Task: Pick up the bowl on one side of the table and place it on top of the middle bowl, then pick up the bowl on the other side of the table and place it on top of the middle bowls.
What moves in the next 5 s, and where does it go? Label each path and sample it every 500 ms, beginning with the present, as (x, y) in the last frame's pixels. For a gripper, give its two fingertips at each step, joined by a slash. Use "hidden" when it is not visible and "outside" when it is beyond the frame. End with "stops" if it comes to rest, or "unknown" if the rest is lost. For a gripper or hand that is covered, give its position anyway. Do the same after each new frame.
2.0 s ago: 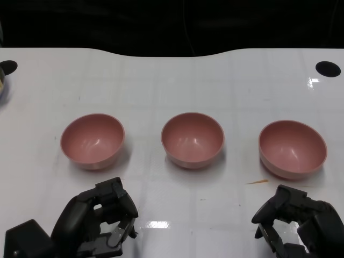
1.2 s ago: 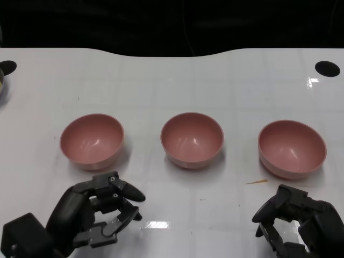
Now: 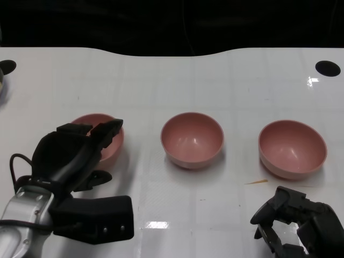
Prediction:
pink bowl: (92, 141) (92, 141) (88, 140) (105, 123) (138, 115) (183, 113) (193, 121) (193, 132) stops
left gripper: (112, 177)/(123, 121) (111, 184)/(118, 140) (104, 173)/(112, 147) (119, 157)/(123, 133) (148, 150)/(152, 126) (186, 149)/(193, 124) (196, 158)/(210, 124) (198, 168)/(222, 124) (198, 178)/(223, 125) (196, 188)/(221, 127) (194, 197)/(217, 131)

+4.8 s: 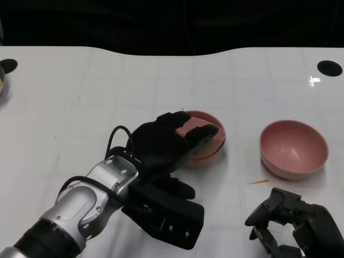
left gripper: (195, 194)/(219, 128) (192, 202)/(213, 135) (193, 195)/(214, 126) (190, 187)/(209, 118) (169, 179)/(185, 120) (146, 179)/(160, 152) (131, 198)/(143, 189) (118, 214)/(129, 219) (119, 216)/(129, 220) stops
right gripper: (254, 226)/(246, 224) (254, 226)/(246, 224) (254, 225)/(245, 224) (254, 225)/(245, 224) (254, 226)/(245, 224) (255, 225)/(246, 222) (259, 218)/(247, 204) (265, 210)/(250, 185) (276, 198)/(263, 159) (288, 186)/(276, 133) (285, 180)/(276, 139)

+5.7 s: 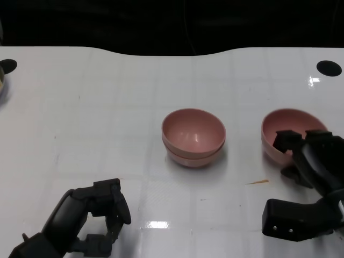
pink bowl: (295, 138) (266, 129) (237, 121) (207, 112) (193, 126) (194, 129) (197, 130) stops
left gripper: (119, 219)/(130, 224) (121, 220)/(131, 225) (122, 221)/(132, 225) (123, 221)/(133, 226) (125, 223)/(135, 228) stops
right gripper: (281, 171)/(276, 146) (256, 164)/(250, 142) (231, 157)/(225, 138) (206, 150)/(200, 133) (195, 157)/(177, 125) (191, 158)/(169, 111) (191, 162)/(169, 107) (193, 173)/(172, 114) (198, 187)/(177, 128) (200, 194)/(178, 137) (206, 197)/(187, 137)

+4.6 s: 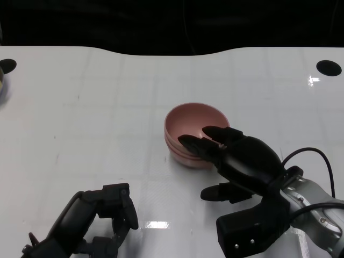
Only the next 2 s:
right gripper: (200, 195)/(178, 138) (207, 197)/(189, 137) (219, 203)/(204, 145) (249, 223)/(236, 191) (279, 212)/(264, 213)

